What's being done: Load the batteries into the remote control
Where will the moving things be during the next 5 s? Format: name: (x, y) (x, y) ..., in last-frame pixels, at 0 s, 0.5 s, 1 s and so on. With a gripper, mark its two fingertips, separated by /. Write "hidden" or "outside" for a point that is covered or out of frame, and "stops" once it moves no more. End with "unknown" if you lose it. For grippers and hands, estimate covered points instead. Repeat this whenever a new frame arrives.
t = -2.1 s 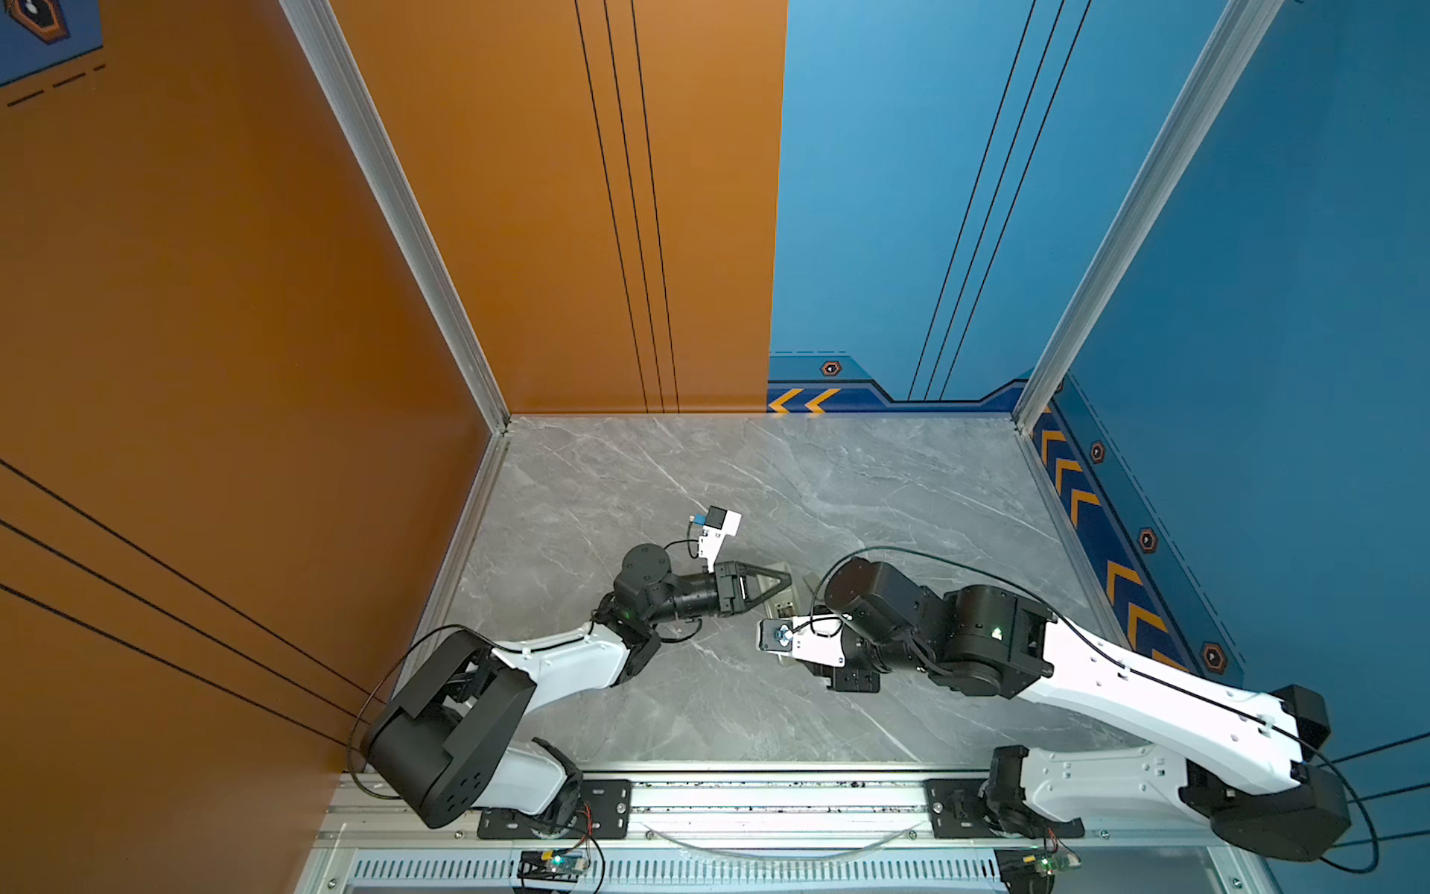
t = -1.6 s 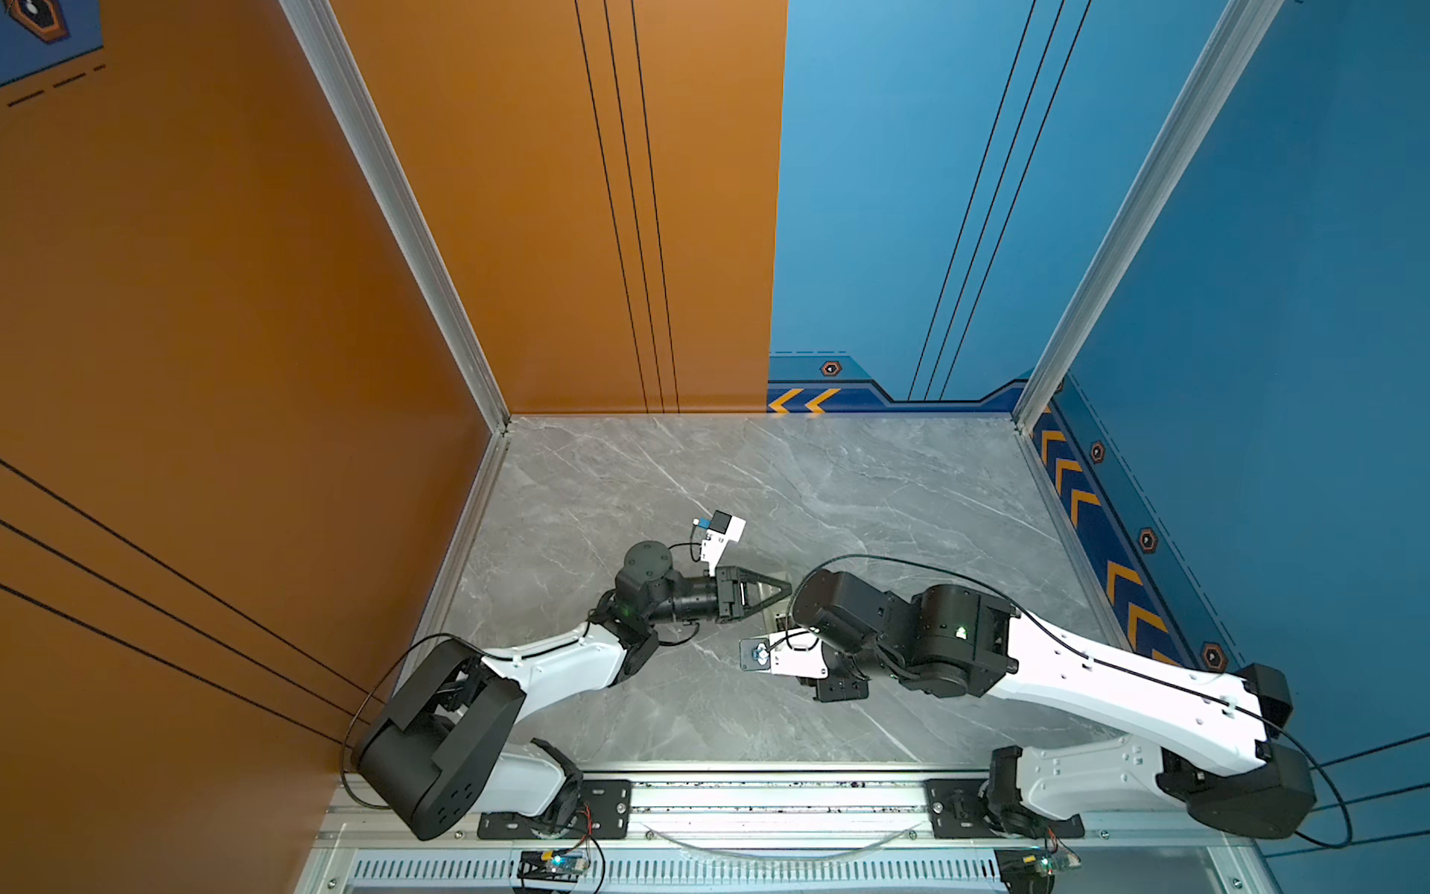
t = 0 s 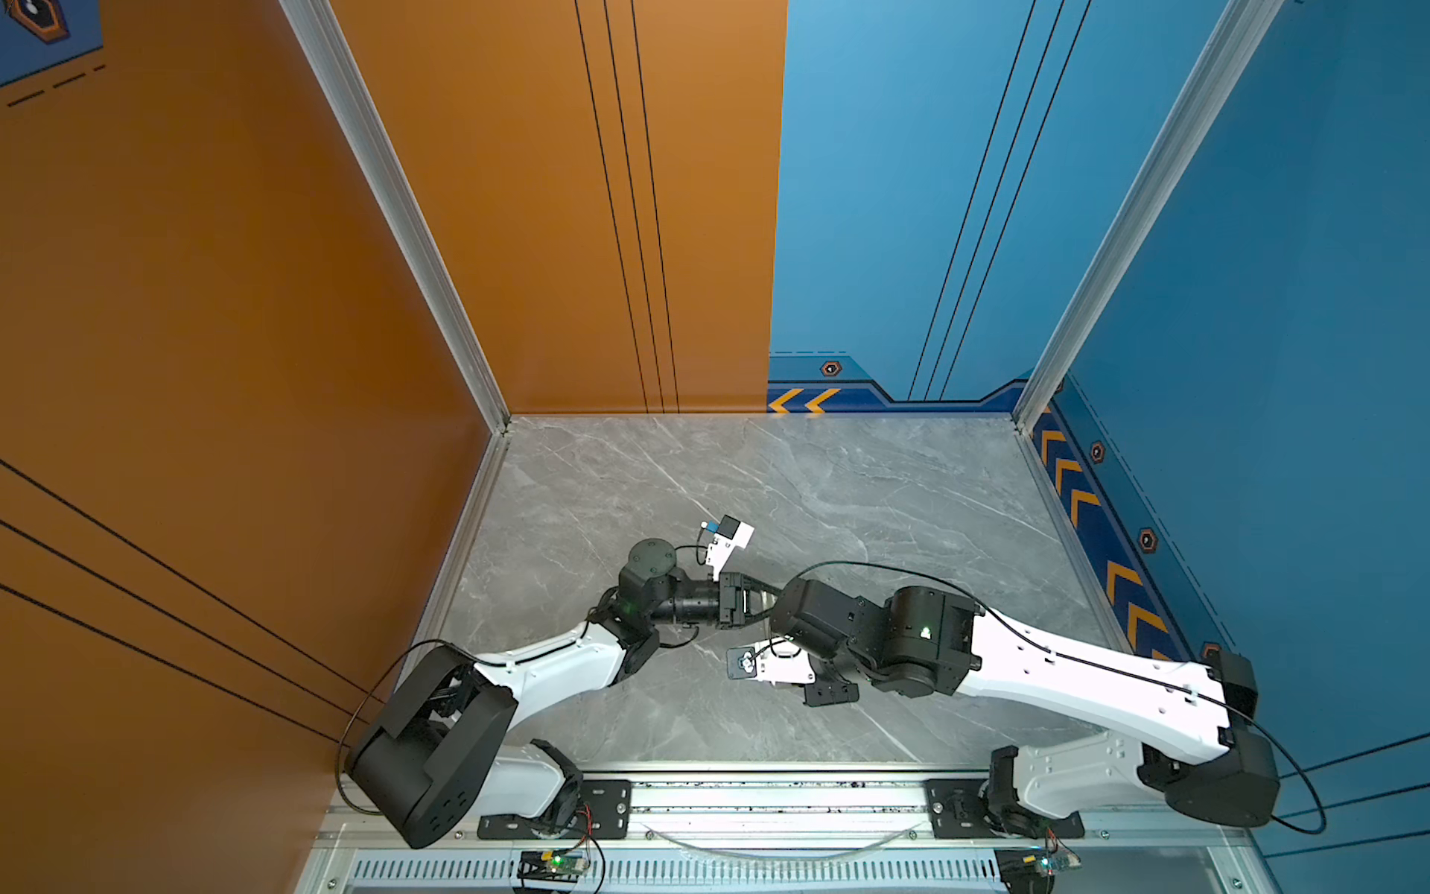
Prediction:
robot's left gripper: (791, 603)/(794, 602) (791, 603)/(793, 601) (786, 601)/(789, 600) (782, 599)/(785, 598) (781, 599)/(784, 597) (780, 597)/(783, 596) (778, 594)/(781, 592) (781, 584)/(784, 583) (783, 577)/(785, 577) stops
robot's right gripper: (791, 665)/(789, 649) (792, 662)/(791, 636) (794, 660)/(795, 634) (786, 670)/(786, 646) (784, 667)/(785, 645) (784, 663)/(785, 642) (781, 656)/(783, 635) (783, 648)/(785, 626) stops

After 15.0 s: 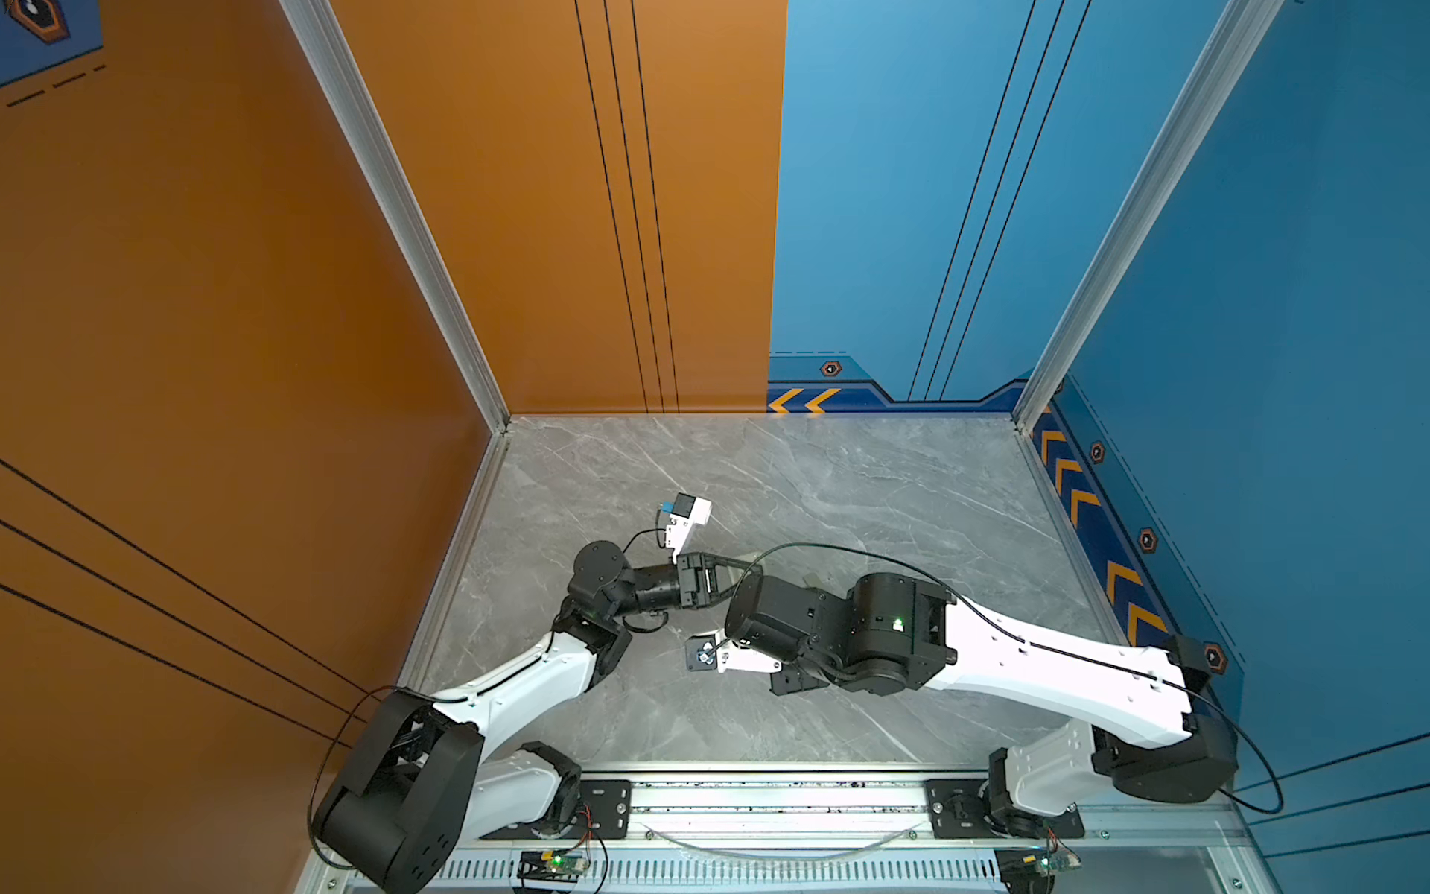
beige remote control: (757, 603) (757, 603) (757, 603) (755, 603) (752, 606) (748, 618) (740, 621) (731, 623) stops
robot's left gripper: (760, 573)/(761, 572) (760, 573)/(761, 572) (760, 573)/(761, 572) (759, 574)/(760, 573) (758, 572)/(759, 571) (752, 582)/(754, 581) (740, 584)/(743, 582) (730, 583)/(733, 582) stops
robot's right gripper: (764, 636)/(763, 625) (765, 634)/(764, 625) (765, 638)/(764, 629) (761, 635)/(761, 630) (759, 635)/(759, 625) (760, 647)/(758, 615) (821, 578)/(843, 541) (846, 573)/(876, 548) (845, 579)/(873, 560) (858, 589)/(884, 578) (858, 600)/(882, 591)

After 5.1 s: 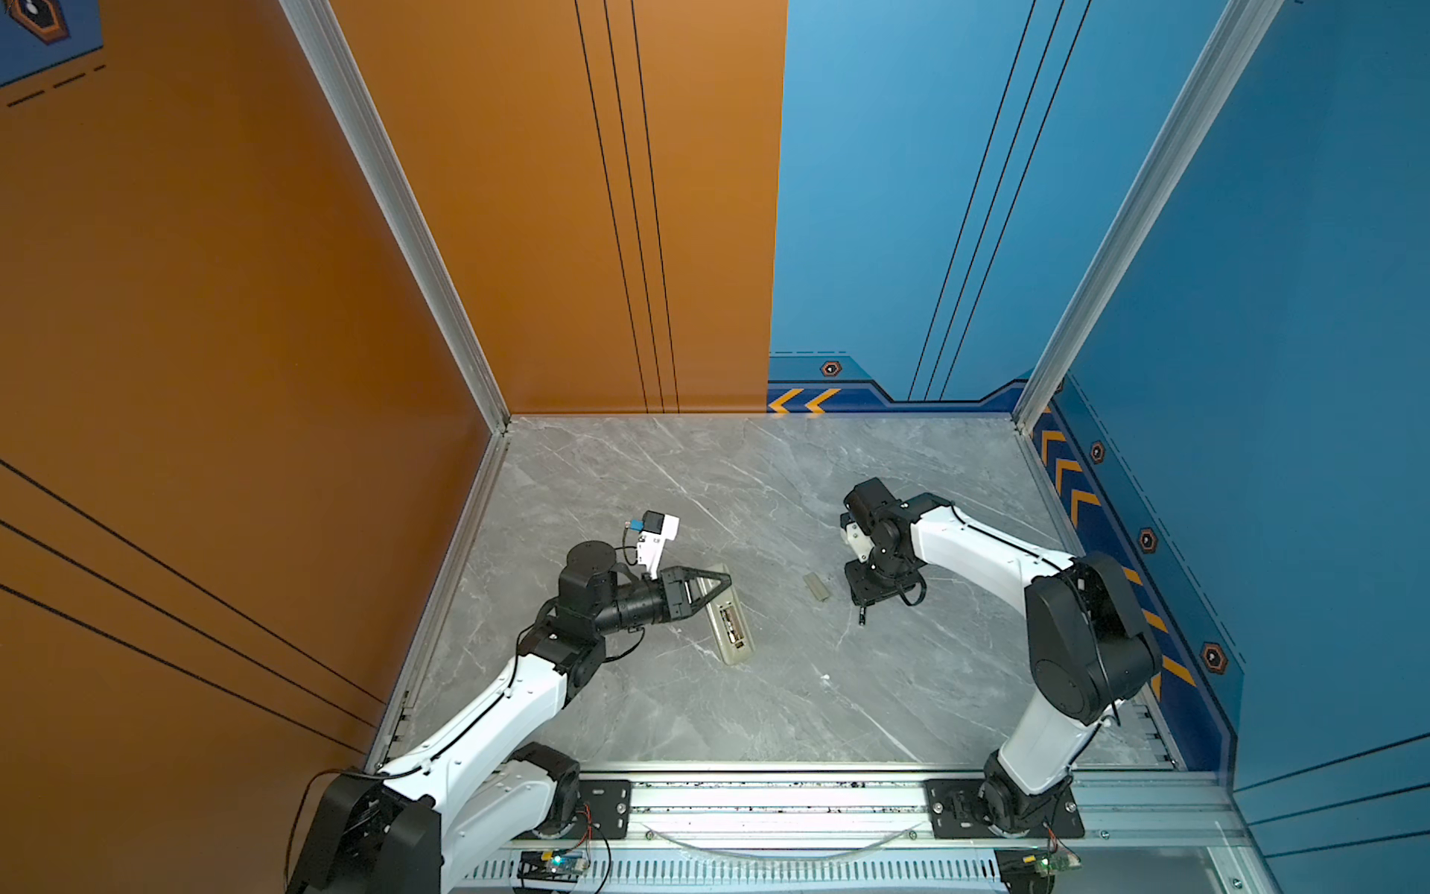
small black battery: (862, 612) (862, 612) (862, 612) (863, 613) (866, 614) hidden hidden (813, 577) (782, 584) (756, 593) (736, 599)
robot's right gripper: (858, 600)/(882, 591) (860, 604)/(880, 597) (859, 609)/(876, 604) (862, 610)/(872, 606) (863, 608)/(867, 607) (856, 598)/(859, 597) (845, 574)/(847, 572) (815, 567)/(818, 565) (783, 572)/(786, 570) (755, 586)/(757, 584) (738, 588)/(741, 585)

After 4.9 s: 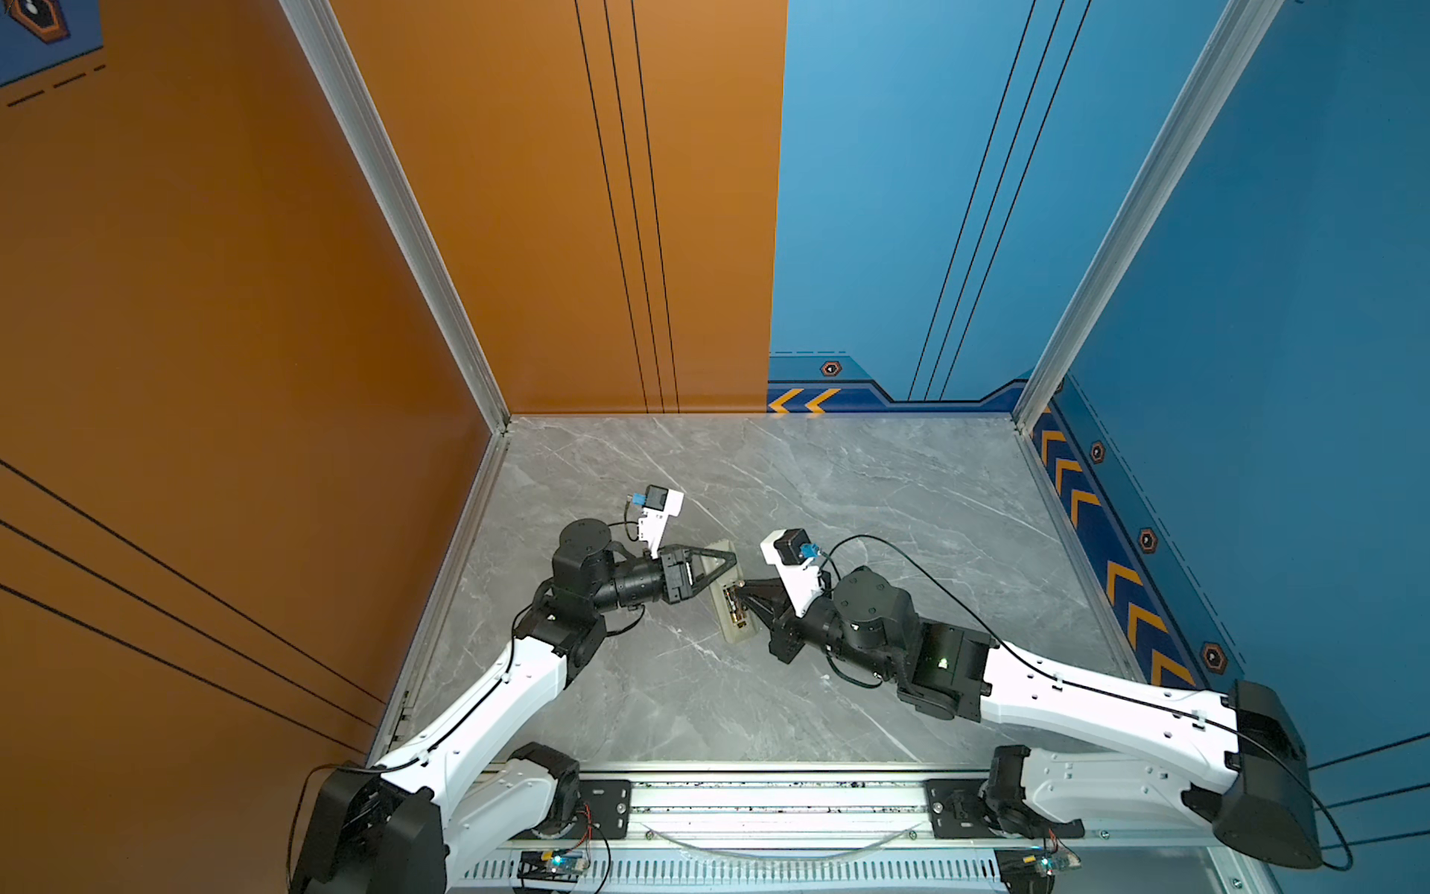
robot's right gripper: (741, 588)/(743, 586) (734, 590)/(737, 587) (732, 588)/(735, 586) (731, 589)/(735, 586) (727, 592)/(735, 585) (722, 597)/(736, 583) (720, 599)/(738, 582) (721, 601)/(741, 578) (733, 603)/(751, 572) (764, 631)/(770, 597) (752, 626)/(754, 603)

